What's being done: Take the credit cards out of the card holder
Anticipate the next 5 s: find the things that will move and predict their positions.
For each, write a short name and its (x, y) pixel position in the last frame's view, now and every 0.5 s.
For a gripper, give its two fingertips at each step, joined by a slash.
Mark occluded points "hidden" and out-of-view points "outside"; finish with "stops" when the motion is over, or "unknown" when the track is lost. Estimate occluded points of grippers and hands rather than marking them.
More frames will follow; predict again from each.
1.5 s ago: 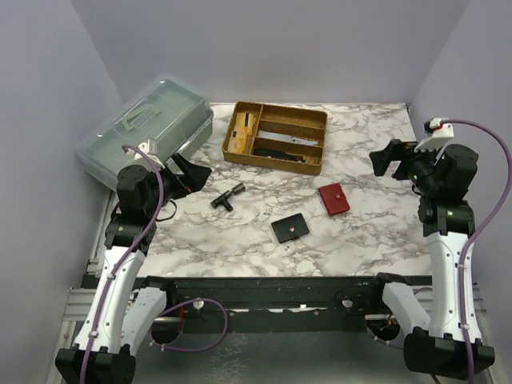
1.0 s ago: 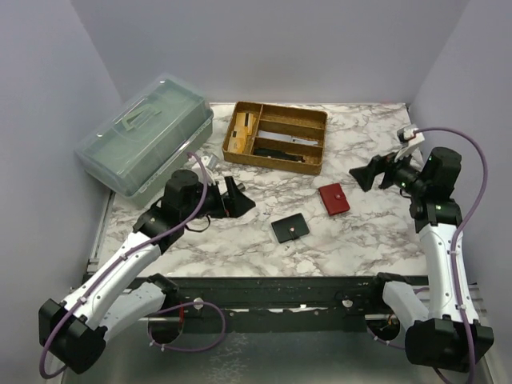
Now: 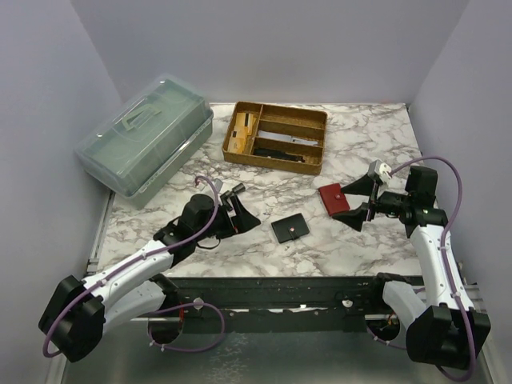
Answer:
black card holder: (290, 228) (290, 228) (290, 228) (290, 228) (291, 228) (293, 228) (292, 229) (292, 229) (295, 231) (299, 234) (302, 228)
left gripper: (261, 222)/(234, 194) (265, 224)/(237, 197) (270, 225)/(242, 199) (285, 220)/(271, 192) (280, 235)/(290, 209) (282, 231)/(294, 208) (279, 231)/(293, 207) (282, 232)/(295, 212) (284, 234)/(290, 220) (289, 240)/(284, 231) (301, 236)/(298, 223)
right gripper: (341, 190)/(332, 216) (340, 191)/(332, 217) (340, 193)/(332, 218) (340, 193)/(332, 218) (340, 193)/(332, 218) (340, 193)/(332, 218) (340, 193)/(332, 218) (340, 193)/(332, 218) (335, 197)/(329, 222) (325, 205)/(322, 229) (306, 213)/(310, 239)

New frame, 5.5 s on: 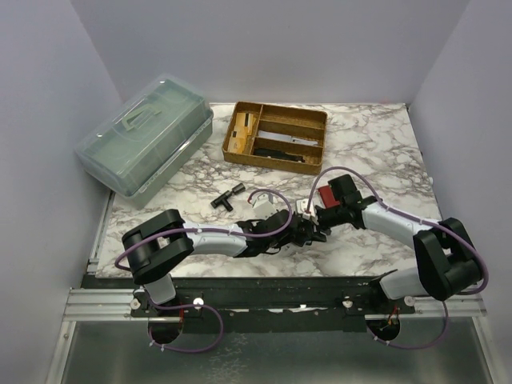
black card holder: (302, 230) (302, 230) (300, 229) (298, 230) (297, 230) (301, 228) (302, 228) (303, 228) (302, 227) (300, 224) (295, 222)
left gripper: (302, 237)/(299, 226) (301, 237)/(298, 226) (295, 237)/(292, 226) (290, 238)/(287, 227) (286, 239)/(280, 226) (284, 239)/(267, 217) (301, 249)/(274, 222) (317, 249)/(290, 226) (311, 236)/(297, 225) (289, 227)/(273, 217) (274, 223)/(261, 206)
right gripper: (298, 220)/(308, 241) (297, 220)/(305, 236) (298, 219)/(304, 232) (302, 219)/(306, 230) (307, 220)/(310, 229) (312, 221)/(314, 230) (314, 222)/(315, 231) stops

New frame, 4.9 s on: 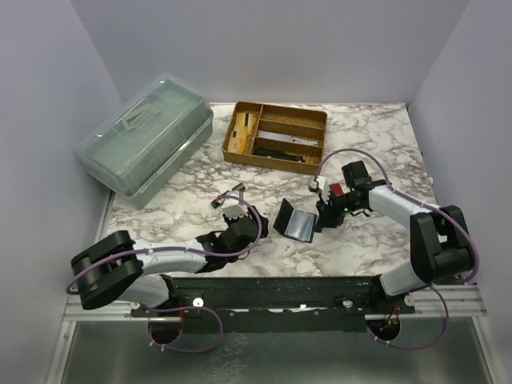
black card holder: (295, 222) (294, 222) (291, 221) (289, 219) (280, 217) (276, 216) (273, 219) stops
left gripper: (268, 224)/(254, 208) (294, 221)/(283, 201) (298, 220)/(285, 202) (301, 219)/(287, 204) (286, 217)/(270, 205) (273, 224)/(263, 207) (265, 226)/(252, 208) (265, 221)/(245, 202) (266, 221)/(246, 198) (267, 222)/(249, 196) (266, 221)/(251, 195)
right gripper: (316, 222)/(316, 231) (324, 214)/(327, 222) (326, 210)/(330, 218) (328, 207)/(333, 215) (327, 207)/(333, 214) (314, 208)/(314, 217) (293, 211)/(300, 218) (282, 215)/(298, 219) stops

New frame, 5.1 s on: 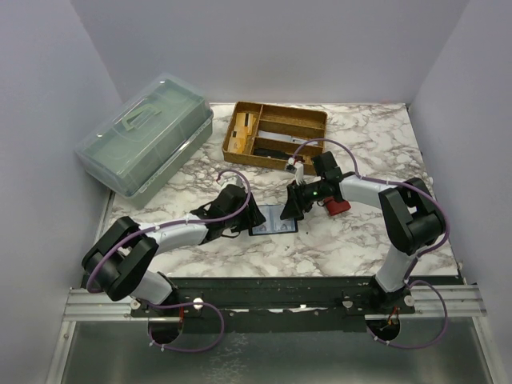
left gripper: (266, 221)/(251, 194) (265, 222)/(251, 194) (268, 219)/(253, 192) (273, 216)/(256, 189) (279, 213)/(259, 186) (284, 213)/(264, 185) (286, 211)/(266, 184) (284, 213)/(263, 187) (277, 216)/(254, 191) (275, 216)/(251, 194) (275, 214)/(250, 197)

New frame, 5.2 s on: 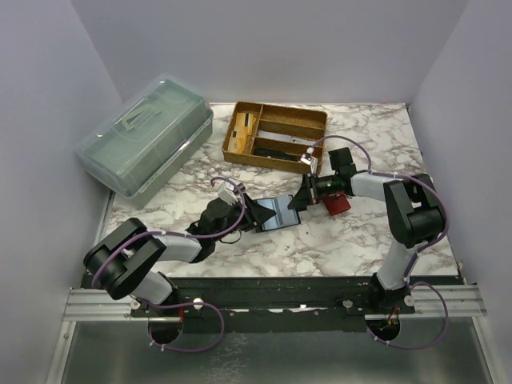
black card holder: (275, 214) (278, 216) (278, 217) (275, 221) (273, 221) (273, 220) (279, 221) (285, 224) (283, 223) stops
pale grey credit card: (287, 211) (290, 213) (289, 213) (280, 212) (275, 210) (276, 210) (284, 213) (294, 218) stops
left gripper: (276, 213)/(250, 198) (281, 214)/(255, 199) (280, 217)/(257, 201) (277, 216)/(254, 200) (273, 214)/(247, 201) (271, 216)/(251, 207) (276, 222)/(266, 218) (283, 224)/(275, 219) stops
right gripper: (287, 208)/(298, 211) (289, 210)/(298, 212) (287, 211)/(296, 213) (275, 213)/(283, 213) (273, 217)/(281, 216) (273, 220)/(280, 218) (278, 216)/(285, 215) (285, 208)/(291, 210) (287, 209)/(291, 213) (288, 215)/(290, 219) (286, 218)/(288, 222)

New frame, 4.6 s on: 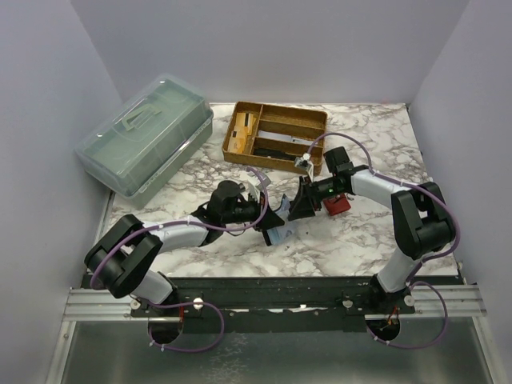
black card holder: (278, 222) (281, 225) (280, 229) (275, 234) (269, 243) (271, 241) (264, 239) stops
pale grey credit card: (287, 214) (292, 219) (291, 223) (288, 224) (295, 220) (309, 201) (318, 147) (318, 134) (313, 131) (305, 137) (303, 144)
left gripper: (285, 223)/(277, 218) (284, 224)/(277, 219) (281, 227)/(274, 223) (275, 233)/(269, 229) (269, 239)/(264, 236) (267, 237)/(262, 233) (258, 234)/(252, 228) (254, 226)/(236, 211) (251, 221)/(225, 200) (252, 216)/(227, 195) (258, 204)/(233, 183)
right gripper: (288, 216)/(289, 221) (286, 218)/(288, 222) (283, 222)/(285, 225) (282, 223)/(284, 225) (293, 212)/(295, 214) (306, 194)/(308, 197) (318, 142)/(320, 144) (316, 129)/(319, 132) (310, 125)/(313, 128) (305, 134)/(310, 137) (309, 146)/(316, 150)

